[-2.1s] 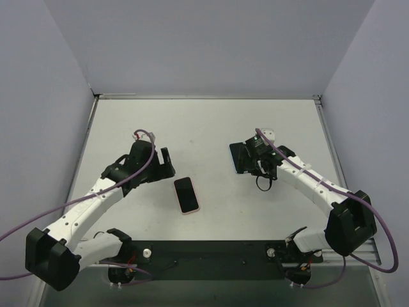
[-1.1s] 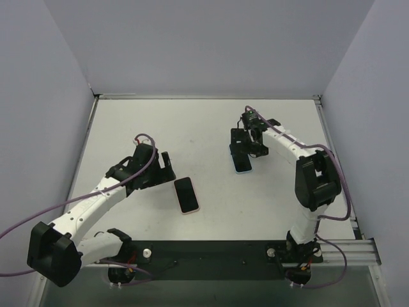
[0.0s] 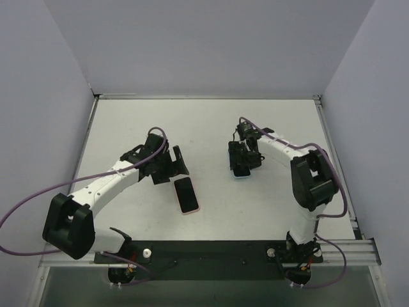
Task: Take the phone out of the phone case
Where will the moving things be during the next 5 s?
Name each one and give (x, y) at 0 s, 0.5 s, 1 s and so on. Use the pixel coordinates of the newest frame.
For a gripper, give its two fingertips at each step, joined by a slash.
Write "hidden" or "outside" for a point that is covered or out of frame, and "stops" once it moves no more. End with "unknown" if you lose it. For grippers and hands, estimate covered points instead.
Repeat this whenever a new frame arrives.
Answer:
blue phone: (239, 162) (223, 174) (219, 176) (218, 174) (213, 168) (214, 156) (212, 157) (209, 153) (208, 152) (204, 151) (201, 135)
light blue phone case: (239, 163) (223, 174) (219, 177) (218, 175) (213, 169) (214, 156) (212, 157) (209, 153) (208, 152) (204, 151) (201, 136)
robot's left gripper: (169, 180)/(188, 172) (196, 169)/(210, 158) (207, 171)/(218, 161) (217, 169)/(218, 168) (211, 160)/(211, 158) (211, 147)/(211, 145) (209, 148)/(208, 146) (206, 145)/(205, 143) (204, 145)/(204, 143) (200, 146)/(199, 144) (196, 128)/(196, 126)
robot's right gripper: (232, 169)/(246, 168) (217, 181)/(231, 180) (212, 184)/(226, 183) (210, 182)/(227, 181) (228, 164)/(243, 167) (224, 163)/(226, 164) (223, 163)/(224, 166) (224, 160)/(226, 165) (222, 158)/(222, 159) (218, 156)/(218, 156) (218, 138)/(217, 139)

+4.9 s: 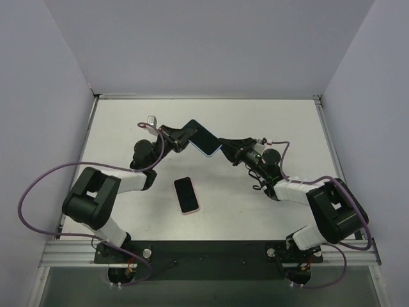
blue phone: (202, 138) (198, 121) (197, 120) (201, 126) (209, 136) (213, 140) (216, 146) (220, 143) (220, 141) stops
light blue phone case: (202, 138) (198, 121) (197, 120) (201, 126) (209, 136) (213, 140) (216, 146) (220, 144) (220, 142) stops
robot's left gripper: (197, 131)/(197, 129) (192, 113)/(191, 112) (190, 111)/(189, 111) (194, 117)/(194, 115) (204, 129)/(203, 127) (214, 127)/(213, 125) (221, 138)/(220, 136) (223, 133)/(223, 132) (221, 130)/(221, 129) stops
robot's right gripper: (218, 141)/(217, 142) (216, 122)/(216, 124) (216, 121)/(215, 122) (220, 128)/(219, 129) (223, 143)/(223, 143) (224, 148)/(224, 149) (223, 169)/(222, 169) (224, 174)/(230, 169) (229, 165)/(233, 166) (229, 156)/(230, 157) (229, 156)/(229, 156)

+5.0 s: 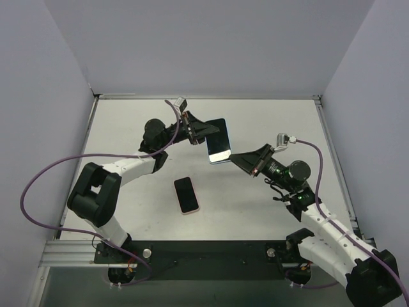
blue phone: (218, 141) (212, 131) (210, 121) (208, 113) (204, 104) (202, 102) (205, 112) (210, 124) (217, 133) (239, 149) (242, 167)
light blue phone case: (218, 141) (212, 131) (210, 121) (208, 113) (204, 104) (202, 102) (205, 112) (210, 124) (218, 133) (240, 149) (243, 167)
robot's left gripper: (219, 130)/(219, 128) (210, 121)/(209, 119) (206, 112)/(205, 110) (203, 103)/(202, 101) (198, 93)/(197, 91) (196, 91)/(194, 90) (206, 102)/(205, 100) (204, 110)/(204, 108) (211, 124)/(210, 119) (218, 154)/(222, 145) (210, 163)/(218, 154)
robot's right gripper: (230, 156)/(230, 157) (229, 138)/(229, 139) (228, 127)/(228, 127) (227, 117)/(227, 118) (226, 108)/(225, 109) (223, 108)/(223, 109) (217, 128)/(218, 129) (212, 134)/(212, 135) (219, 142)/(220, 142) (249, 159)/(250, 160) (247, 183)/(248, 183)

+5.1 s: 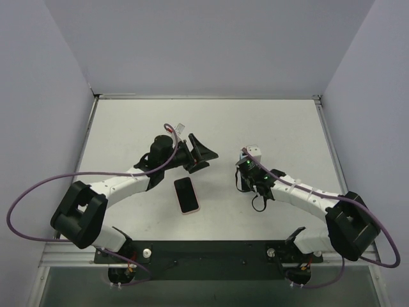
blue phone: (243, 170) (242, 168) (241, 166) (237, 168) (235, 170) (231, 174) (226, 176) stops
light blue phone case: (243, 170) (243, 168) (242, 166) (237, 168) (236, 170) (232, 174) (227, 176) stops
robot's left gripper: (209, 164)/(218, 154) (209, 167)/(219, 159) (218, 176)/(230, 170) (216, 178)/(230, 173) (223, 172)/(236, 168) (214, 174)/(227, 170) (212, 173)/(225, 169) (216, 176)/(228, 173) (216, 176)/(227, 173) (220, 175)/(228, 173) (221, 175)/(226, 174)
robot's right gripper: (246, 182)/(247, 182) (243, 179)/(244, 179) (241, 175)/(241, 175) (237, 179)/(238, 179) (237, 180)/(238, 180) (232, 186)/(233, 186) (229, 188)/(229, 187) stops

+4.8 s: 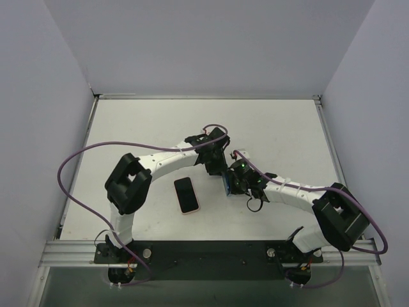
blue phone: (226, 177) (227, 177) (231, 179) (224, 182) (222, 184) (228, 186) (234, 188) stops
light blue phone case: (227, 177) (228, 177) (233, 178) (237, 180) (256, 162) (278, 156) (290, 160) stops
robot's left gripper: (221, 175)/(227, 173) (225, 174)/(225, 174) (229, 176)/(229, 176) (218, 179)/(218, 179) (214, 181)/(214, 181) (219, 181)/(219, 181) (222, 188)/(233, 187) (192, 178)/(209, 174) (150, 171)/(167, 160) (147, 178)/(164, 167) (149, 187)/(165, 175)
robot's right gripper: (229, 188)/(229, 188) (229, 188)/(229, 187) (235, 189)/(236, 189) (237, 190)/(238, 190) (248, 181)/(248, 181) (279, 157)/(281, 159) (285, 154)/(300, 170) (240, 165)/(261, 169) (185, 198)/(206, 190) (177, 206)/(196, 196) (180, 203)/(194, 196)

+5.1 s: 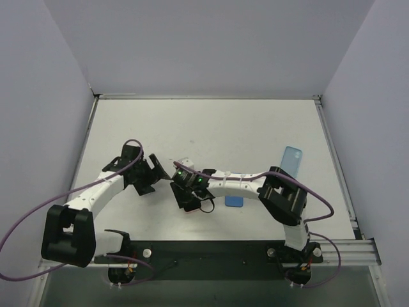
phone in pink case: (188, 194) (192, 188) (189, 190) (190, 184) (191, 161) (189, 155) (185, 148) (178, 122) (173, 100) (172, 80) (174, 75)
robot's left gripper: (154, 190)/(170, 178) (173, 191)/(183, 178) (185, 193)/(191, 183) (187, 180)/(189, 178) (190, 154)/(190, 152) (188, 149)/(188, 148) (183, 141)/(183, 139) (175, 115)/(174, 114) (169, 93)/(168, 92) (167, 72)/(166, 71) (170, 68)/(168, 67)
robot's right gripper: (182, 202)/(196, 196) (184, 196)/(197, 193) (181, 198)/(193, 196) (192, 182)/(208, 181) (205, 170)/(210, 172) (203, 167)/(203, 167) (199, 156)/(199, 156) (196, 125)/(195, 126) (192, 97)/(191, 98) (193, 75)/(192, 77) (197, 71)/(195, 72)

